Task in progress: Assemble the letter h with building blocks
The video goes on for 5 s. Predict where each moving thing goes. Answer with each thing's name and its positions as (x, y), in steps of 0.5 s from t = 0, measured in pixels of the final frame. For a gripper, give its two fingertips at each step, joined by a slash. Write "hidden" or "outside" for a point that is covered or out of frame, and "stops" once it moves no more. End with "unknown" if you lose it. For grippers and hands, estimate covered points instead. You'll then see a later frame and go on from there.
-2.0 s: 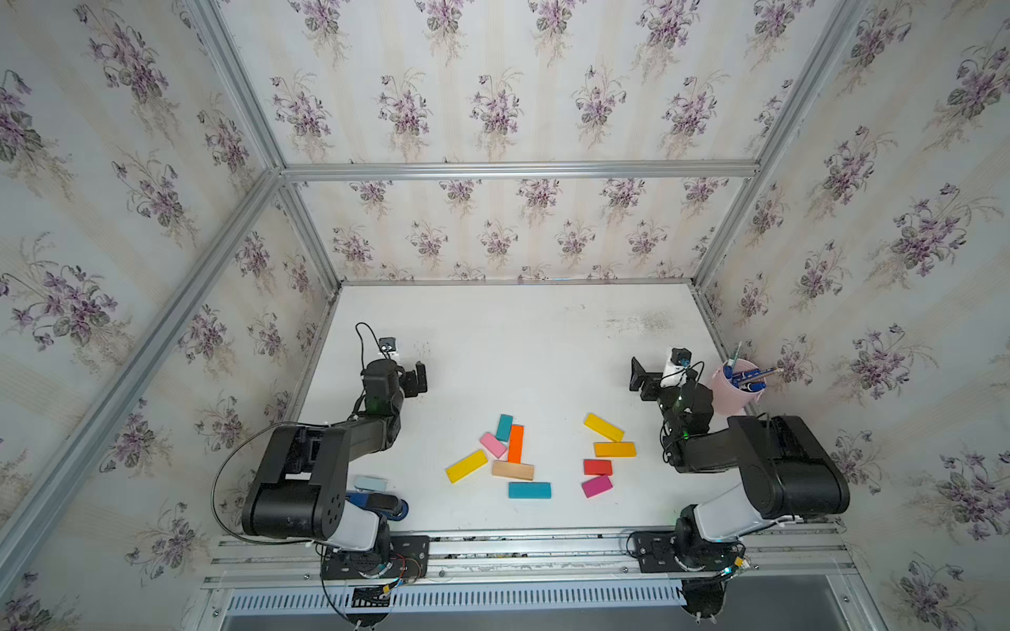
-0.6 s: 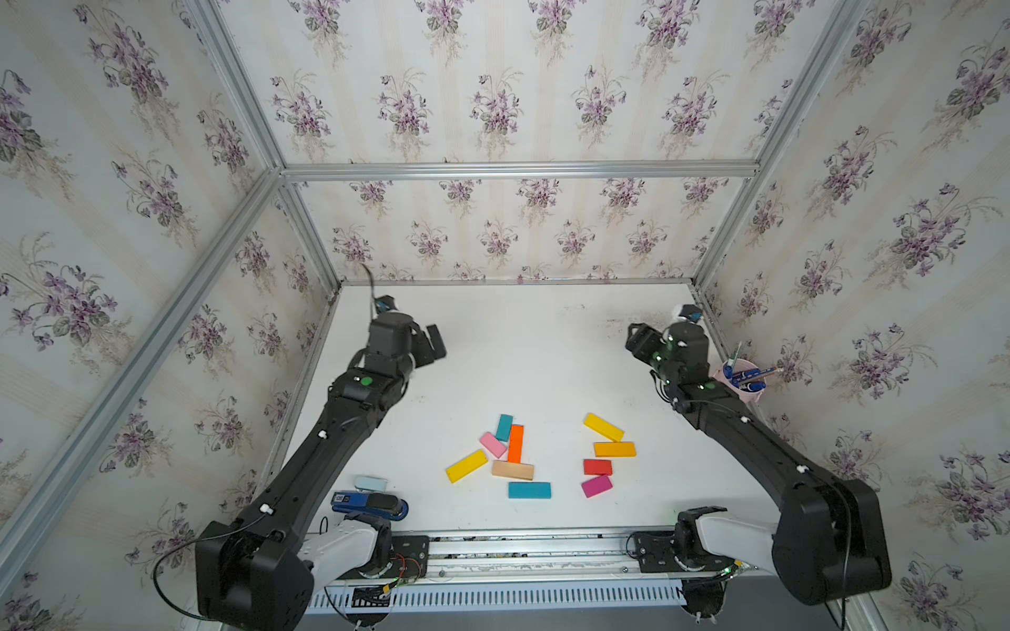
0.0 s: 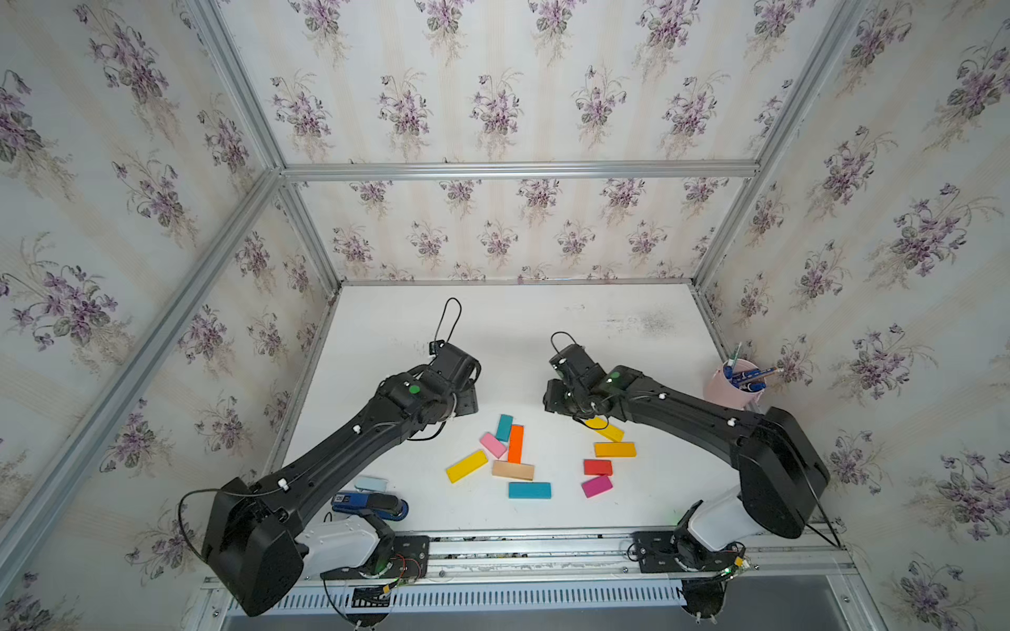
orange block: (516, 443) (516, 443) (513, 443) (514, 411) (509, 389) (506, 383) (505, 386) hidden hidden hidden (505, 386)
robot's left gripper: (441, 401)/(471, 396) (415, 409)/(440, 399) (412, 412)/(436, 402) (414, 412)/(439, 401) (415, 418)/(439, 408) stops
robot's right gripper: (544, 400)/(564, 404) (503, 440)/(525, 440) (504, 444)/(520, 444) (512, 412)/(519, 412) (503, 377)/(511, 377) (501, 383)/(511, 383) (494, 386)/(512, 387) (488, 396)/(514, 393) (489, 422)/(515, 418) (504, 430)/(529, 425) (516, 417)/(547, 415)

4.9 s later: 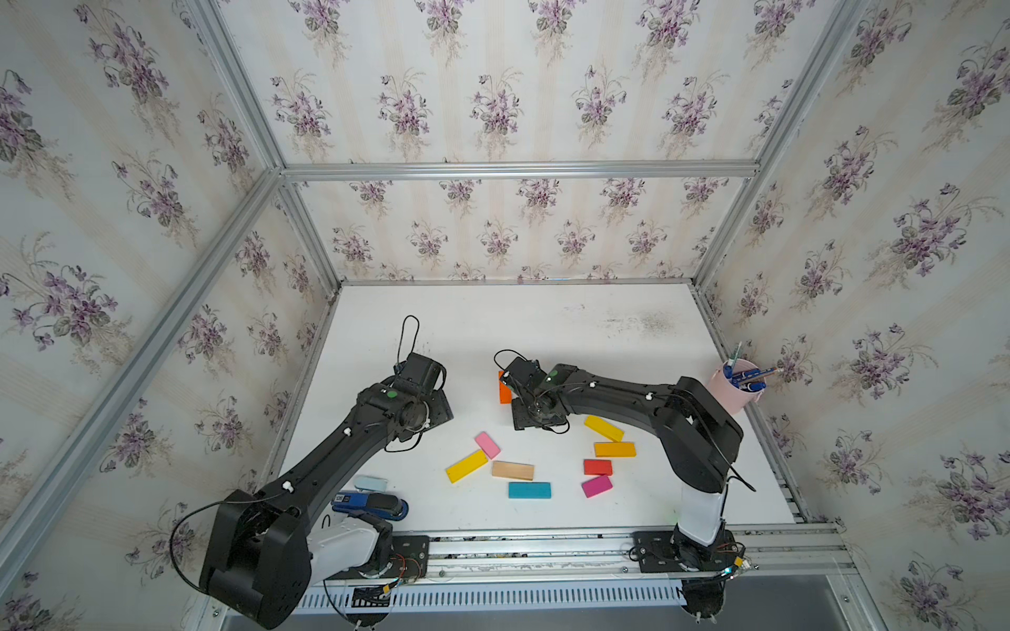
robot's right gripper: (519, 420)/(547, 417) (518, 405)/(548, 415) (517, 406)/(542, 416) (521, 409)/(543, 414) (522, 418)/(550, 418) (513, 420)/(534, 420) (502, 414)/(524, 413) stops

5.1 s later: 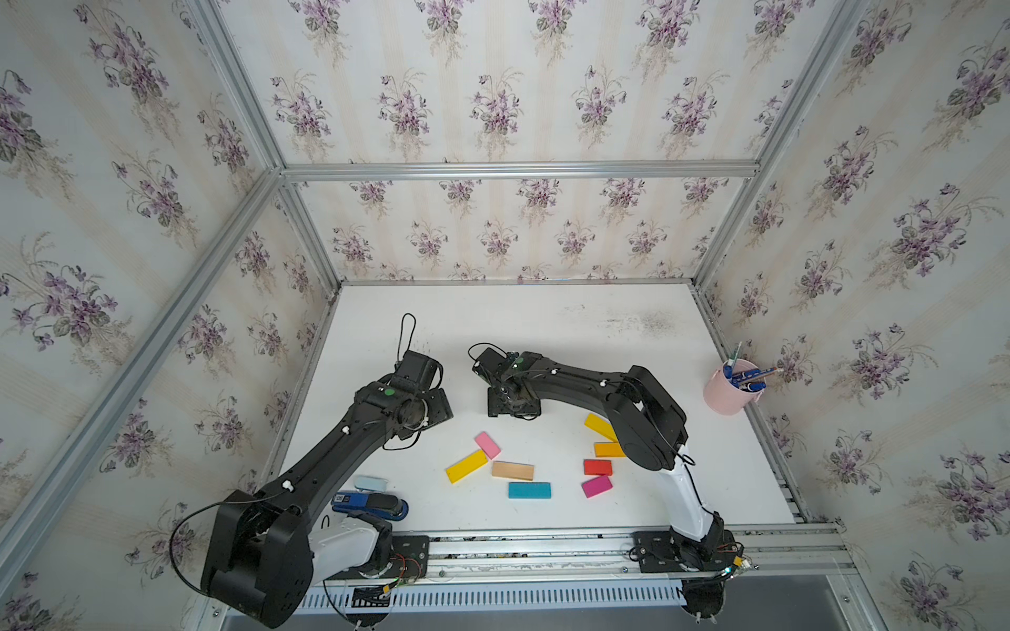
light pink block: (488, 445) (488, 445) hidden hidden hidden hidden hidden hidden hidden (543, 402) (543, 404)
robot's right gripper: (497, 410)/(526, 409) (483, 411)/(513, 406) (474, 446)/(500, 437) (499, 452)/(525, 444) (479, 442)/(512, 435) (486, 441)/(514, 437) (500, 416)/(522, 414) (535, 402)/(555, 402) (533, 398)/(560, 398) (546, 385)/(570, 391) (545, 394)/(566, 398)

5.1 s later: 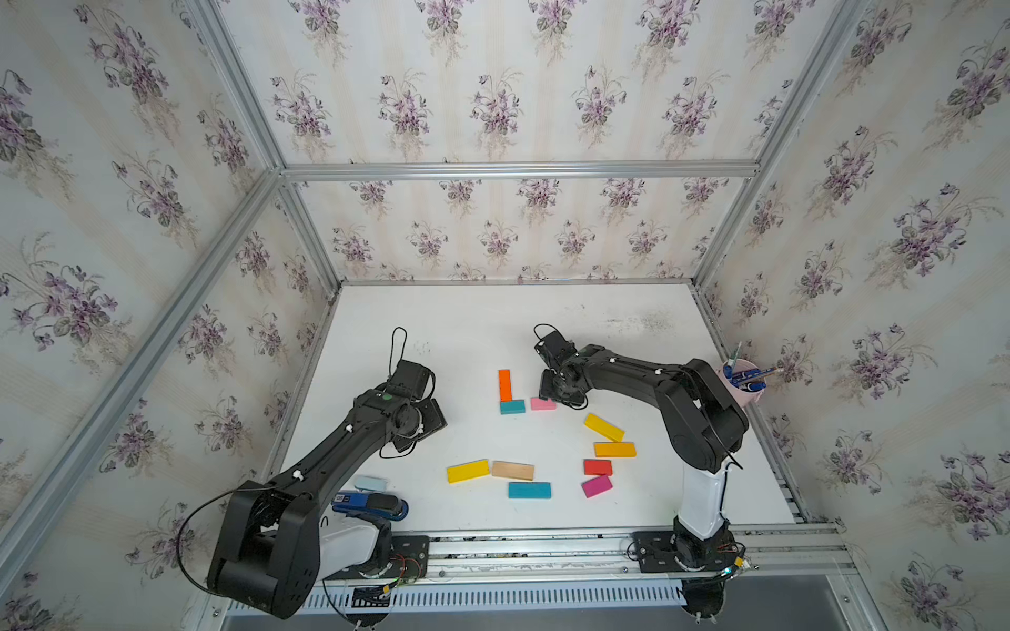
robot's left gripper: (414, 437)/(440, 422) (415, 436)/(440, 421) (415, 437)/(441, 422) (415, 438)/(441, 423) (416, 439)/(441, 424) (416, 439)/(442, 424) (416, 439)/(442, 424) (423, 439)/(451, 426) (432, 488)/(472, 481) (465, 492)/(473, 490) (454, 458)/(485, 451)

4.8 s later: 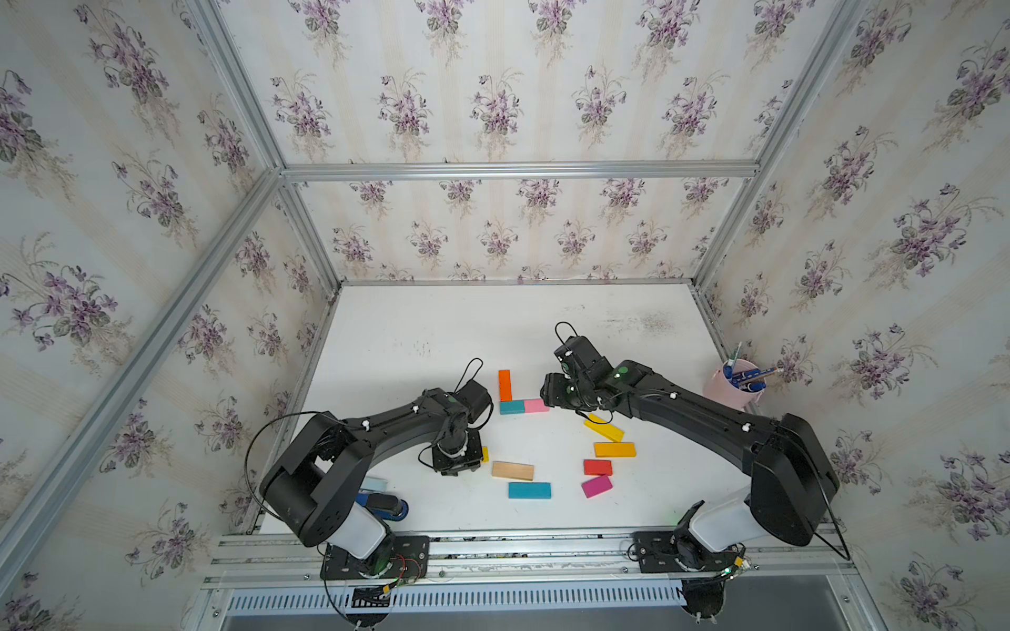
tan wooden block: (513, 470) (513, 470) (513, 470) hidden (499, 453) (508, 448) (516, 445) (512, 440) (510, 435) stops
robot's left gripper: (458, 472)/(474, 468) (449, 449)/(485, 442) (414, 439)/(447, 421) (412, 441)/(444, 423) (413, 440)/(445, 422) (417, 440)/(449, 424) stops
robot's right gripper: (542, 393)/(564, 396) (525, 437)/(551, 431) (499, 474)/(522, 454) (505, 472)/(519, 460) (491, 452)/(499, 448) (509, 446)/(518, 445) (505, 446)/(523, 444) (505, 439)/(515, 438) stops

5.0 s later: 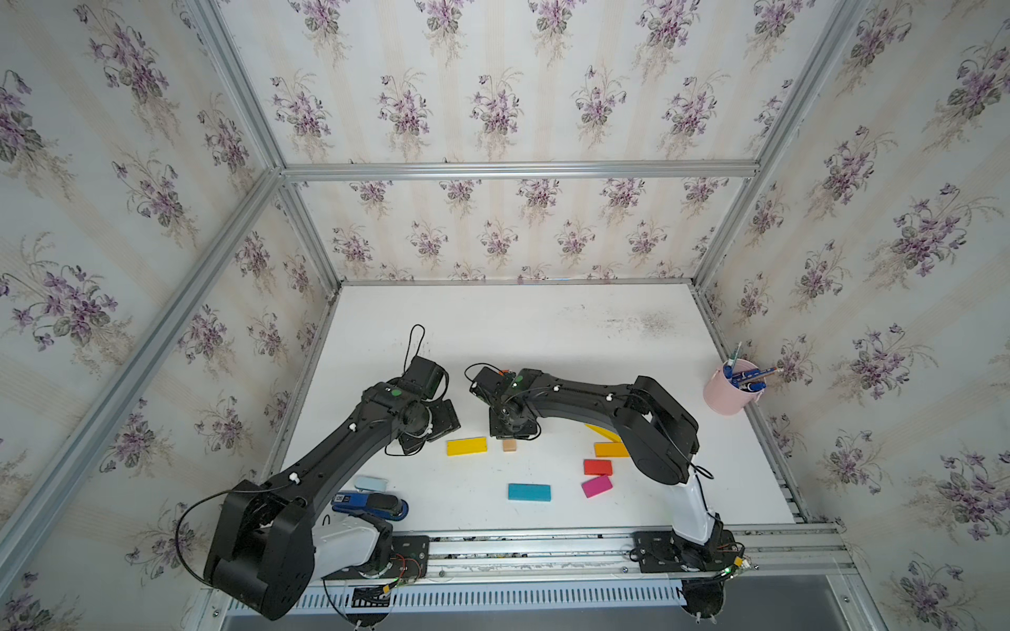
yellow block: (466, 446) (466, 446) (466, 446) (466, 446) hidden hidden hidden (539, 436) (541, 434) stops
robot's left gripper: (423, 440)/(454, 424) (424, 440)/(455, 425) (424, 441)/(455, 425) (382, 445)/(414, 417) (387, 451)/(418, 422) (390, 448)/(420, 419) (397, 440)/(428, 415) (421, 437)/(451, 417) stops
robot's right gripper: (503, 433)/(513, 432) (502, 433)/(513, 433) (488, 425)/(511, 424) (455, 452)/(477, 434) (456, 461)/(474, 438) (457, 461)/(463, 454) (472, 443)/(481, 438) (536, 435)/(545, 435) stops

